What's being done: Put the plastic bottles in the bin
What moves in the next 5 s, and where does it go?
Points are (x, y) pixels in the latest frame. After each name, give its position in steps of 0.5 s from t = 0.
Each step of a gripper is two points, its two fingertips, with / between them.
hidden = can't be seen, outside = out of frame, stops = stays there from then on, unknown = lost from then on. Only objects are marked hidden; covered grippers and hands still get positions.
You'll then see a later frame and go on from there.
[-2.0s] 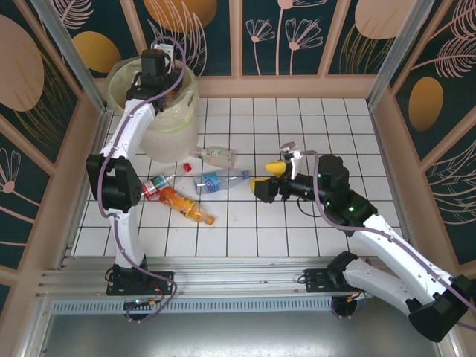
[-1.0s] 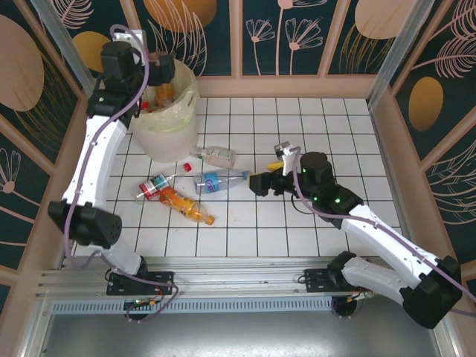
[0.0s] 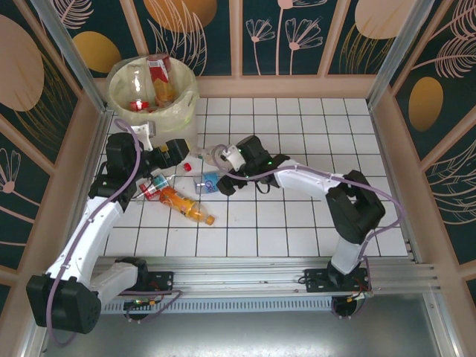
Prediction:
clear bottle with blue label: (219, 181) (216, 177) (215, 176) (214, 178) (213, 178) (214, 176) (218, 166) (217, 171) stops
robot's left gripper: (167, 147)/(186, 143) (168, 146)/(187, 142) (169, 151)/(188, 147) (170, 155)/(188, 151) (170, 155)/(188, 151) (175, 163)/(190, 159) (194, 169)/(204, 166) (201, 164)/(208, 161) stops
robot's right gripper: (221, 185)/(238, 169) (215, 187)/(230, 170) (216, 193)/(229, 179) (214, 195)/(228, 181) (215, 195)/(228, 182) (216, 195)/(227, 186) (215, 184)/(223, 177) (215, 189)/(219, 183) stops

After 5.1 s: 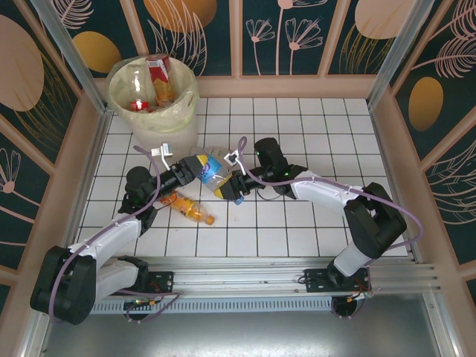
clear bottle with blue label: (215, 174) (212, 169) (196, 120) (165, 64) (164, 64) (172, 72) stops
robot's left gripper: (201, 161)/(206, 158) (199, 157)/(204, 154) (175, 105)/(190, 104) (130, 36)/(158, 34) (153, 45)/(176, 46) (163, 64)/(187, 66) (152, 51)/(182, 51) (164, 108)/(188, 106) (175, 160)/(192, 155) (177, 165)/(193, 160) (178, 167)/(194, 162)
robot's right gripper: (215, 193)/(218, 187) (215, 194)/(221, 185) (235, 182)/(246, 168) (239, 178)/(253, 165) (242, 179)/(256, 166) (243, 182)/(258, 169) (240, 183)/(256, 171) (230, 175)/(246, 161) (222, 165)/(236, 151) (220, 163)/(231, 152) (216, 163)/(224, 154)

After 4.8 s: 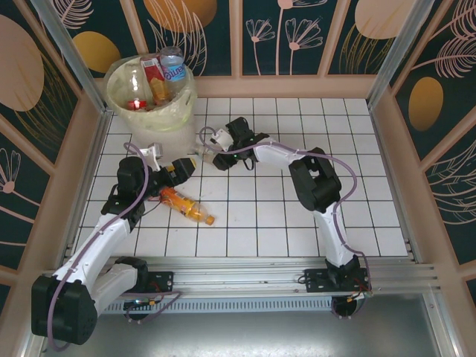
small clear bottle with white cap: (209, 154) (217, 165) (222, 160) (219, 170) (218, 171) (213, 162) (194, 134) (174, 106) (159, 85) (164, 87) (169, 91)
robot's left gripper: (178, 167)/(193, 161) (181, 170)/(196, 164) (196, 170)/(207, 165) (201, 158)/(208, 153) (203, 155)/(206, 153) (199, 142)/(203, 139) (155, 69)/(165, 67) (129, 47)/(143, 45) (151, 69)/(164, 67) (157, 78)/(177, 77) (140, 73)/(170, 70)
robot's right gripper: (217, 163)/(225, 153) (223, 174)/(232, 166) (232, 167)/(240, 163) (231, 179)/(236, 174) (229, 180)/(233, 175) (228, 178)/(236, 170) (237, 177)/(247, 165) (239, 178)/(251, 167) (241, 179)/(253, 168) (242, 181)/(253, 170) (234, 189)/(247, 177)

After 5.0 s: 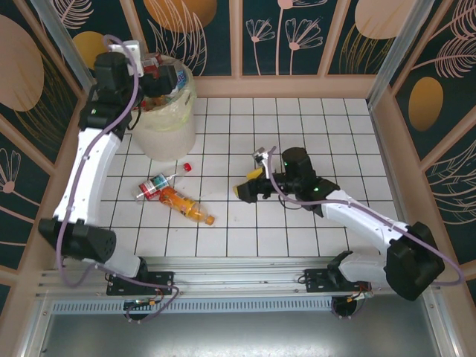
orange soda bottle: (185, 205) (185, 205) (185, 206) (190, 201) (205, 186) (215, 173) (216, 170) (215, 169) (207, 152) (175, 94) (140, 64)
robot's left gripper: (140, 72)/(170, 70) (162, 141)/(184, 142) (157, 149)/(178, 154) (159, 151)/(180, 155) (164, 151)/(182, 155) (181, 159)/(193, 158) (204, 163)/(211, 161) (207, 159)/(210, 158) (201, 148)/(206, 147) (160, 79)/(172, 77) (114, 49)/(134, 47)
robot's right gripper: (235, 188)/(247, 177) (210, 204)/(223, 189) (188, 218)/(201, 201) (190, 220)/(198, 208) (204, 212)/(213, 202) (216, 189)/(224, 182) (217, 188)/(221, 181) (216, 189)/(220, 182) (220, 189)/(225, 176) (233, 184)/(241, 169) (235, 184)/(244, 170)

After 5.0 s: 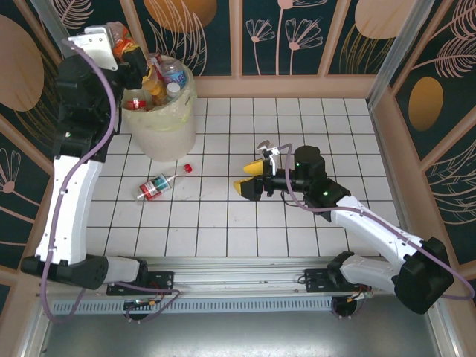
orange soda bottle: (140, 64) (145, 77) (150, 91) (148, 95) (147, 99) stops
clear bottle with red cap and red-teal label: (161, 184) (161, 184) (161, 184) (161, 184) (161, 184) (161, 184) (161, 184) (160, 184) (170, 185) (182, 187) (179, 159)
robot's left gripper: (114, 49)/(134, 47) (135, 63)/(154, 64) (140, 70)/(163, 73) (135, 63)/(167, 64) (146, 115)/(174, 113) (151, 164)/(177, 163) (146, 176)/(173, 179) (145, 181)/(170, 187) (152, 182)/(175, 189) (172, 185)/(184, 188) (202, 168)/(213, 170)
robot's right gripper: (235, 184)/(244, 170) (236, 186)/(245, 172) (236, 186)/(245, 172) (235, 186)/(245, 173) (219, 191)/(229, 175) (217, 193)/(228, 178) (220, 195)/(231, 181) (226, 195)/(237, 181) (230, 194)/(241, 180) (230, 194)/(242, 180) (237, 189)/(249, 170)

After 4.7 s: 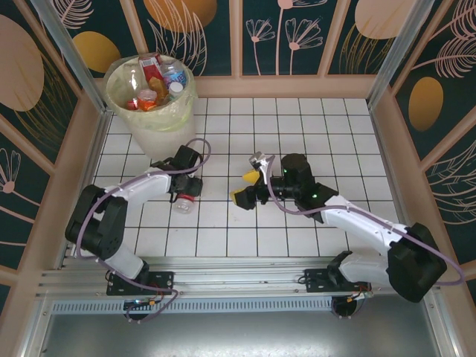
clear bottle with red cap and red-teal label: (187, 187) (173, 141) (159, 94) (144, 48) (119, 48) (119, 52) (119, 58) (124, 74) (127, 81) stops
robot's left gripper: (184, 185)/(195, 188) (208, 159)/(218, 162) (199, 99)/(212, 102) (139, 60)/(156, 62) (112, 59)/(129, 59) (112, 67)/(129, 67) (109, 63)/(131, 62) (108, 61)/(130, 59) (107, 67)/(124, 65) (117, 70)/(127, 68) (111, 64)/(129, 61)
robot's right gripper: (232, 194)/(243, 178) (241, 184)/(254, 164) (248, 176)/(262, 155) stops

